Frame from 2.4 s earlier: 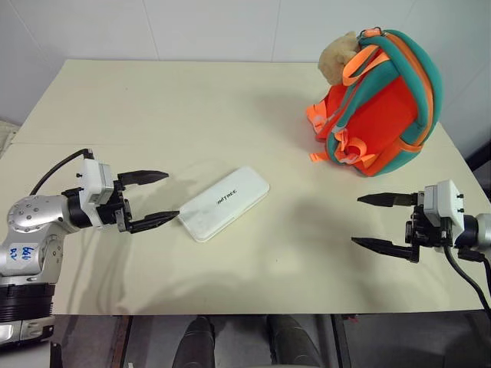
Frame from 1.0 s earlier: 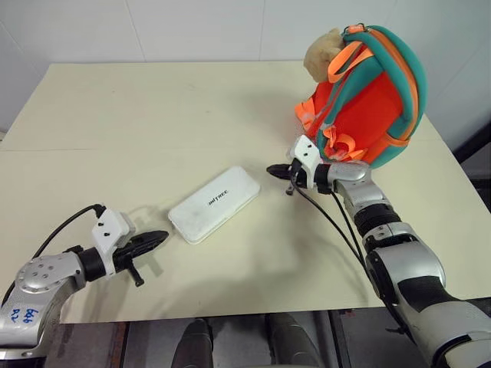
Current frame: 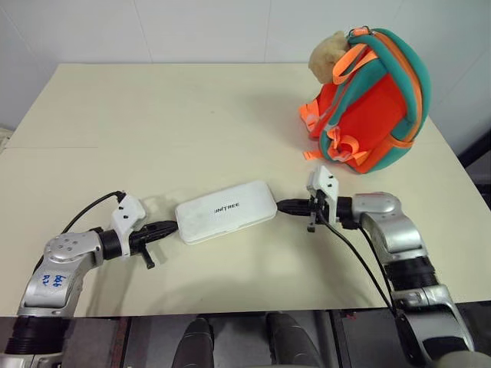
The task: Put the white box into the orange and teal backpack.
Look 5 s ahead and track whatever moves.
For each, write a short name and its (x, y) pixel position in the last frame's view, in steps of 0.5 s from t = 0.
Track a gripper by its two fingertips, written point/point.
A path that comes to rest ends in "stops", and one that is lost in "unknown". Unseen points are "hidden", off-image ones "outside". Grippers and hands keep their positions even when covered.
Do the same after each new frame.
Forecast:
white box: (226, 212) (238, 221) (244, 225) (242, 226) (244, 227) (244, 227) (246, 226) (247, 226) (240, 225) (232, 224) (232, 220)
orange and teal backpack: (369, 103) (374, 104) (376, 105) (372, 104) (378, 104) stops
left gripper: (178, 227)/(177, 224) (187, 226)/(185, 221) (192, 230)/(188, 222) (189, 228)/(179, 208) (190, 228)/(179, 220) (203, 232)/(193, 224) (219, 227)/(206, 227) (220, 227)/(207, 227) (222, 226)/(209, 227) (223, 224)/(211, 226) (220, 218)/(211, 220)
right gripper: (276, 206)/(277, 203) (292, 230)/(292, 225) (303, 239)/(304, 230) (321, 228)/(328, 205) (288, 236)/(297, 221) (275, 241)/(287, 225) (275, 240)/(286, 224) (280, 239)/(294, 224) (275, 235)/(290, 221) (267, 232)/(283, 218) (266, 231)/(283, 217)

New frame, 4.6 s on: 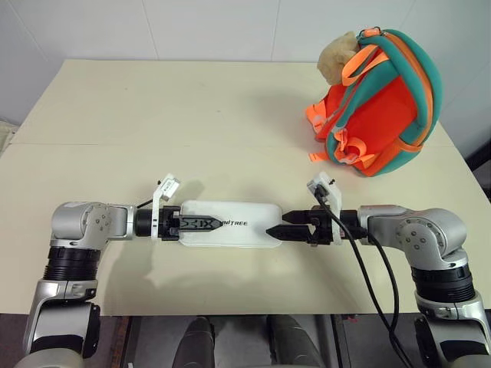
white box: (231, 224) (232, 219) (217, 210) (213, 207) (209, 204) (179, 195) (165, 183) (164, 155) (192, 144) (201, 163) hidden
orange and teal backpack: (380, 106) (378, 103) (379, 101) (371, 97) (363, 94) (337, 122) (303, 169) (309, 175) (317, 177) stops
tan plush zipper charm: (339, 59) (338, 56) (338, 54) (329, 50) (320, 47) (292, 91) (261, 159) (269, 170) (279, 172) (273, 179) (269, 176)
left gripper: (223, 223)/(212, 225) (219, 216)/(211, 219) (205, 208)/(198, 210) (201, 205)/(194, 208) (197, 203)/(191, 206) (169, 194)/(164, 197) (153, 186)/(149, 189) (150, 163)/(145, 168) (175, 153)/(169, 157) (184, 174)/(179, 169) (209, 178)/(205, 170)
right gripper: (265, 232)/(282, 218) (266, 231)/(283, 217) (336, 134)/(368, 123) (320, 119)/(352, 110) (303, 103)/(335, 96) (291, 148)/(313, 143) (288, 224)/(297, 218) (290, 228)/(296, 222) (289, 229)/(294, 223) (287, 230)/(291, 224) (283, 231)/(288, 225)

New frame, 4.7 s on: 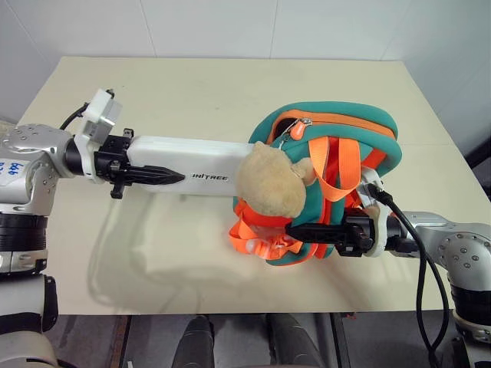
orange and teal backpack: (315, 179) (317, 179) (320, 179) (319, 179) (309, 179) (307, 179) (306, 179) (298, 177) (293, 174) (303, 168) (308, 176)
tan plush zipper charm: (272, 180) (268, 173) (264, 167) (262, 167) (254, 175) (255, 177) (260, 175) (229, 184) (199, 195) (206, 193) (213, 183)
left gripper: (186, 178)/(181, 170) (225, 178)/(222, 170) (265, 179)/(262, 170) (266, 180)/(265, 163) (222, 182)/(224, 153) (224, 192)/(232, 151) (244, 192)/(251, 158) (216, 192)/(219, 176) (188, 201)/(190, 192) (197, 207)/(195, 190) (195, 224)/(192, 189)
right gripper: (286, 231)/(291, 225) (281, 231)/(286, 225) (276, 231)/(281, 225) (273, 231)/(277, 225) (271, 231)/(276, 225) (269, 230)/(274, 224) (267, 229)/(271, 223) (265, 228)/(270, 222) (265, 224)/(269, 217) (272, 213)/(280, 198) (311, 228)/(326, 195)

